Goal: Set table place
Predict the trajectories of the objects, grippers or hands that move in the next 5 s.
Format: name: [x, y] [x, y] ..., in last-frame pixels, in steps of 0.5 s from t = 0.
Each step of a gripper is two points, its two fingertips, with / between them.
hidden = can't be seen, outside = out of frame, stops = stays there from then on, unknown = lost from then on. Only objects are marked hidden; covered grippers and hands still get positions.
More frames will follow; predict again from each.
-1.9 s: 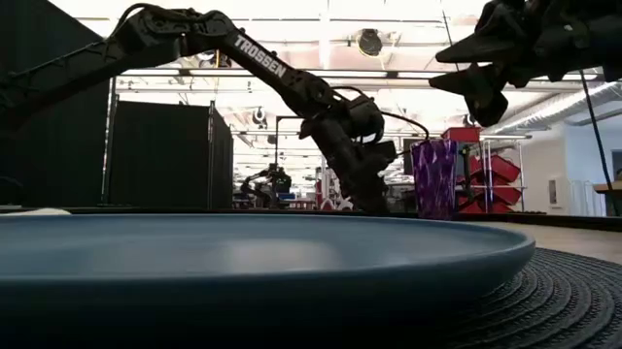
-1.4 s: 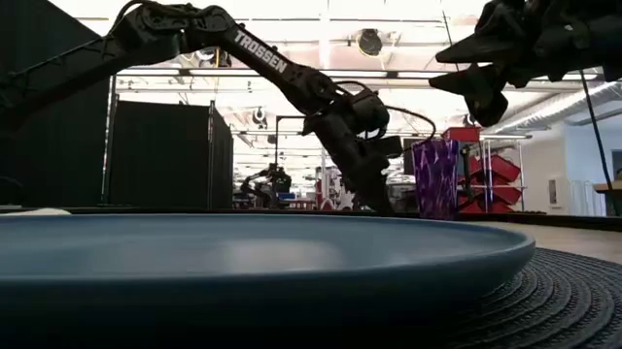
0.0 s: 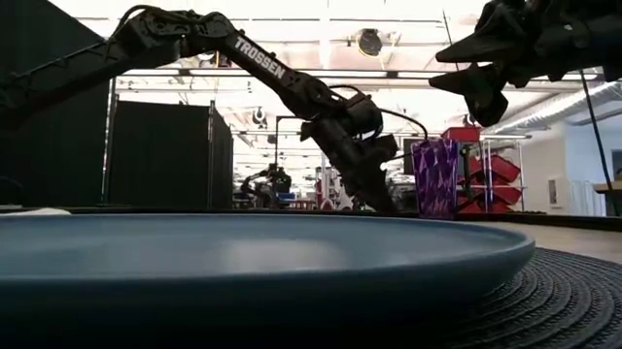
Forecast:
left gripper: [397, 216]/[400, 214] [397, 215]/[400, 213] [391, 202]/[395, 199] [361, 153]/[365, 149] [330, 148]/[334, 144] [326, 152]/[329, 148] [321, 155]/[324, 151] [317, 158]/[320, 154] [324, 159]/[329, 155] [352, 171]/[358, 167] [350, 217]/[359, 212]
right gripper: [435, 57]/[429, 82] [436, 51]/[428, 77] [436, 54]/[429, 79] [435, 103]/[432, 118] [427, 174]/[428, 165] [422, 192]/[428, 185] [416, 209]/[428, 204] [411, 220]/[425, 216] [397, 203]/[407, 198] [401, 118]/[398, 105] [411, 81]/[411, 63]

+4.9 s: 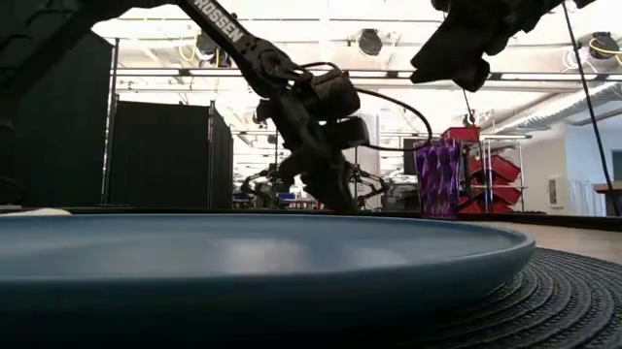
metal table knife: hidden hidden hidden hidden hidden [300, 157] [205, 136] [121, 150] [36, 163] hidden hidden
left gripper: [348, 217]/[358, 212] [357, 218]/[363, 212] [351, 218]/[359, 213] [348, 218]/[354, 214] [344, 206]/[349, 204] [296, 156]/[300, 154] [232, 131]/[236, 129] outside outside outside outside
right gripper: [411, 80]/[411, 63] [411, 82]/[412, 65] [411, 82]/[412, 65] [410, 81]/[411, 64] [410, 81]/[411, 64] [433, 103]/[432, 91] [463, 132]/[460, 127] outside outside outside outside

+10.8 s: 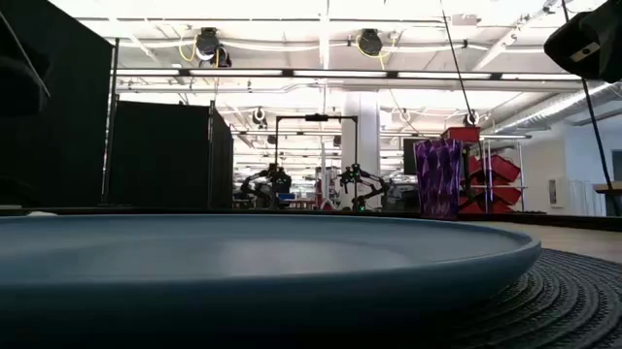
left gripper: outside outside outside outside outside outside outside outside [231, 94]/[244, 93] [225, 114]/[239, 114] [188, 144]/[205, 146]
right gripper: outside outside outside outside outside outside outside outside [461, 45]/[455, 38] [400, 95]/[396, 85] [301, 145]/[298, 131]

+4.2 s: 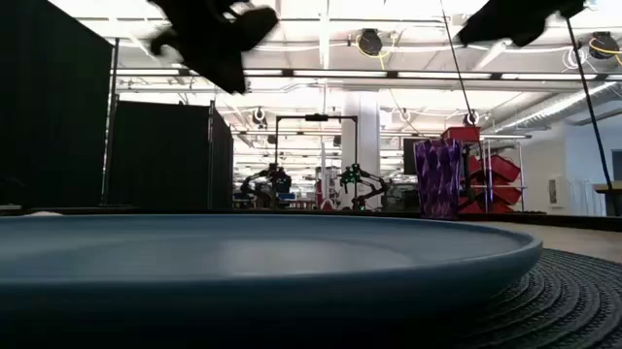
left gripper: [231, 94]/[244, 93] [222, 128]/[236, 128] [165, 155]/[185, 158] [124, 176]/[160, 176] [145, 190]/[178, 189] [165, 203]/[196, 201] [180, 202]/[208, 201] [179, 147]/[198, 147] [159, 135]/[175, 133] [160, 133]/[177, 130] [164, 134]/[181, 131]
right gripper: [461, 45]/[455, 38] [360, 129]/[357, 117] [262, 155]/[259, 141] [238, 127]/[234, 112] [246, 127]/[243, 113] [255, 128]/[251, 115] [262, 132]/[258, 120] [266, 151]/[263, 141] [225, 193]/[233, 190] [215, 208]/[230, 207] [241, 212]/[252, 210]

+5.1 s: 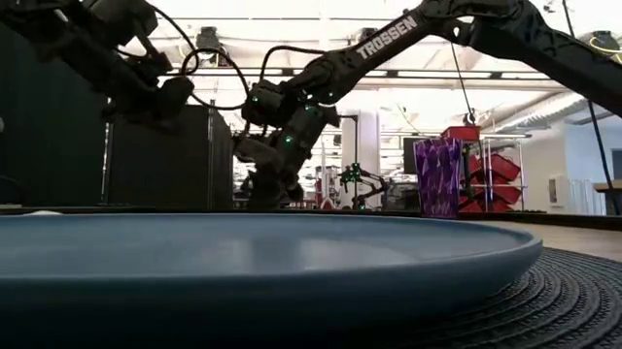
left gripper: [164, 134]/[182, 131] [167, 134]/[184, 131] [172, 131]/[188, 128] [176, 128]/[191, 125] stops
right gripper: [248, 212]/[257, 210] [255, 191]/[260, 188] [249, 202]/[258, 199] [243, 212]/[255, 210] [264, 213]/[272, 211] [285, 194]/[289, 191] [273, 202]/[277, 199] [260, 209]/[266, 206] [260, 213]/[266, 210] [268, 214]/[273, 212] [272, 214]/[276, 212]

